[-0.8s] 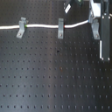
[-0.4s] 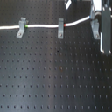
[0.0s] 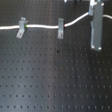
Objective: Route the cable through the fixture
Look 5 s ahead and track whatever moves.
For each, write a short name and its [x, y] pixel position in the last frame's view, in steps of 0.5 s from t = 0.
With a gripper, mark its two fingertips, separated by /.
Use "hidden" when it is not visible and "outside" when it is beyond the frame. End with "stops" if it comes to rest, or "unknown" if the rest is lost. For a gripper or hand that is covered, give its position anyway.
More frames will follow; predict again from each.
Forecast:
robot gripper: [91, 15]/[92, 14] [89, 20]/[90, 19] [87, 24]/[88, 23] [86, 28]/[88, 27] [86, 28]/[87, 28] [87, 28]/[88, 28] [87, 28]/[88, 27] [87, 28]/[89, 27] [86, 27]/[88, 27] [87, 27]/[88, 27] [89, 26]/[90, 25]

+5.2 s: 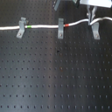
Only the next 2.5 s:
robot gripper: [89, 25]/[91, 25] [88, 23]/[89, 23] [87, 22]/[89, 22] [88, 22]/[89, 21] [86, 23]/[88, 22] [87, 23]/[88, 22]

